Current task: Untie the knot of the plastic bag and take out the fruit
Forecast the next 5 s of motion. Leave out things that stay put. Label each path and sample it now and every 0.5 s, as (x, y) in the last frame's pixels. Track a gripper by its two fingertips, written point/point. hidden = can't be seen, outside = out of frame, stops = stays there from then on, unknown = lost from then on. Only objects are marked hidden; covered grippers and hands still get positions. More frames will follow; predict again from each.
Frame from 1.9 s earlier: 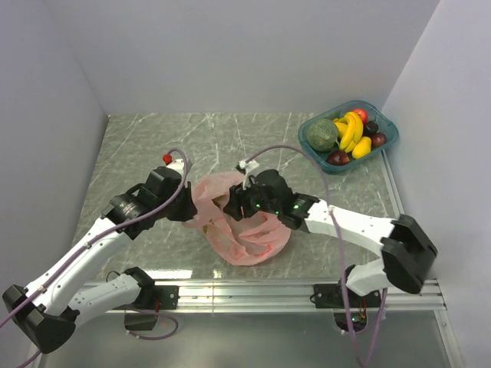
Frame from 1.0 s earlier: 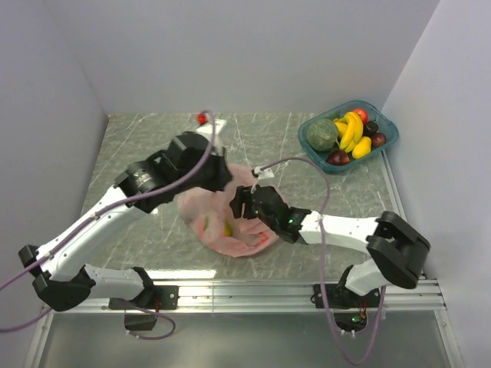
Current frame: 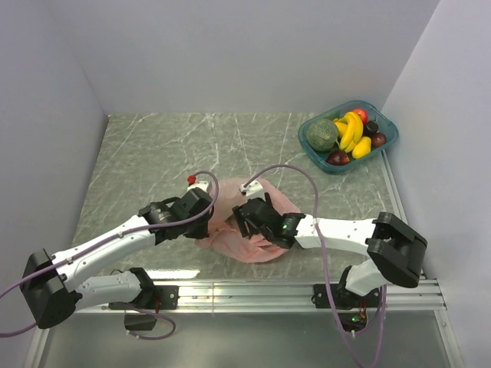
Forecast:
pink plastic bag: (249, 220) (254, 223) (257, 223) (260, 224) (259, 223) (258, 221) (259, 219) (259, 219) (258, 219) (256, 220) (253, 218)
yellow-green mango: hidden (261, 241) (265, 242) (267, 242) (259, 240) (273, 211) (313, 165) (347, 144) (349, 145) stops
robot's left gripper: (207, 231)/(207, 231) (217, 237)/(217, 237) (222, 234)/(222, 234) (223, 232)/(223, 232) (222, 233)/(222, 233) (220, 220)/(220, 220) (217, 221)/(217, 221) (216, 221)/(216, 221) (215, 220)/(215, 220) (209, 222)/(209, 222) (211, 217)/(211, 217)
robot's right gripper: (241, 222)/(259, 214) (256, 223)/(279, 221) (262, 223)/(286, 229) (265, 228)/(288, 235) (256, 228)/(273, 231) (239, 214)/(255, 209) (322, 151)/(339, 159) (348, 125)/(363, 135) (338, 119)/(359, 130) (252, 181)/(270, 172) (235, 222)/(247, 210)

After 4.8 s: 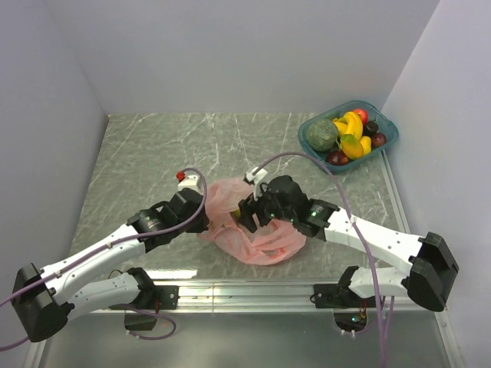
pink plastic bag: (253, 221) (253, 216) (251, 208) (245, 200) (242, 201) (249, 204) (252, 209) (251, 211) (251, 214) stops
green apple: (240, 212) (239, 208) (238, 205) hidden hidden (254, 209) (253, 218) hidden hidden hidden hidden
robot's left gripper: (208, 220)/(208, 220) (212, 214)/(212, 214) (213, 215)/(213, 215) (215, 219)/(215, 219) (213, 205)/(213, 205) (231, 211)/(231, 211) (195, 223)/(219, 219) (201, 226)/(222, 219) (213, 226)/(213, 226) stops
robot's right gripper: (238, 219)/(251, 205) (241, 220)/(252, 209) (228, 203)/(244, 188) (218, 209)/(232, 196) (232, 206)/(249, 198) (237, 195)/(256, 192) (226, 212)/(245, 206) (230, 216)/(250, 211) (246, 209)/(269, 209) (253, 220)/(277, 219) (254, 227)/(278, 226)

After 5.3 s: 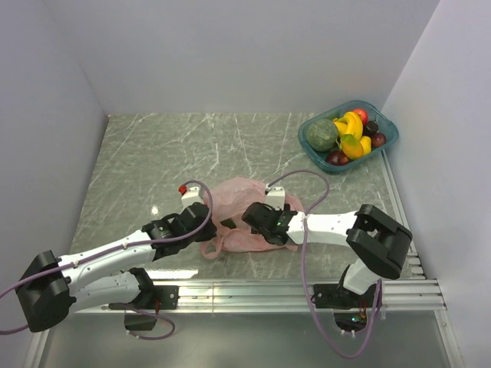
pink plastic bag: (252, 216) (251, 214) (246, 200) (245, 195) (242, 198) (241, 198) (240, 198) (243, 203) (245, 211) (243, 215) (245, 216)
green apple: hidden hidden (279, 166) (315, 146) hidden hidden (376, 137) stops
dark green avocado: (226, 222) (225, 221) (221, 210) (223, 198) (226, 200) (226, 200) (226, 200) (241, 204) (258, 209) hidden hidden
robot's left gripper: (215, 228)/(215, 228) (214, 226)/(214, 226) (208, 211)/(208, 211) (209, 196)/(209, 196) (205, 202)/(205, 202) (202, 201)/(202, 201) (202, 200)/(202, 200) (229, 187)/(229, 187) (219, 223)/(219, 223) (220, 228)/(220, 228) (220, 229)/(220, 229)
robot's right gripper: (259, 223)/(278, 224) (248, 209)/(269, 205) (268, 174)/(287, 169) (324, 145)/(344, 152) (367, 116)/(381, 129) (364, 123)/(380, 138) (314, 124)/(336, 130) (261, 185)/(278, 175) (253, 211)/(266, 199) (246, 218)/(261, 206) (250, 216)/(267, 206)

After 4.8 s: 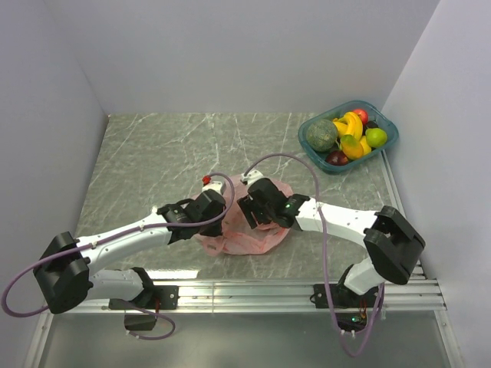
pink plastic bag: (245, 215) (246, 216) (244, 213) (240, 206) (231, 197) (220, 187) (194, 176) (176, 173) (172, 173) stops
dark green avocado: hidden hidden (243, 202) (263, 172) (315, 138) (330, 151) stops
robot's left gripper: (221, 228)/(221, 228) (220, 229)/(220, 229) (218, 228)/(218, 228) (203, 211)/(203, 211) (193, 203)/(193, 203) (184, 196)/(184, 196) (162, 188)/(164, 187) (131, 181)/(156, 168) (71, 214)/(97, 197) (88, 210)/(114, 195) (88, 205)/(114, 191)
robot's right gripper: (249, 219)/(265, 208) (252, 222)/(270, 213) (244, 218)/(258, 210) (251, 182)/(265, 172) (323, 139)/(338, 146) (328, 136)/(346, 147) (337, 127)/(357, 139) (355, 164)/(377, 174) (358, 195)/(383, 202) stops

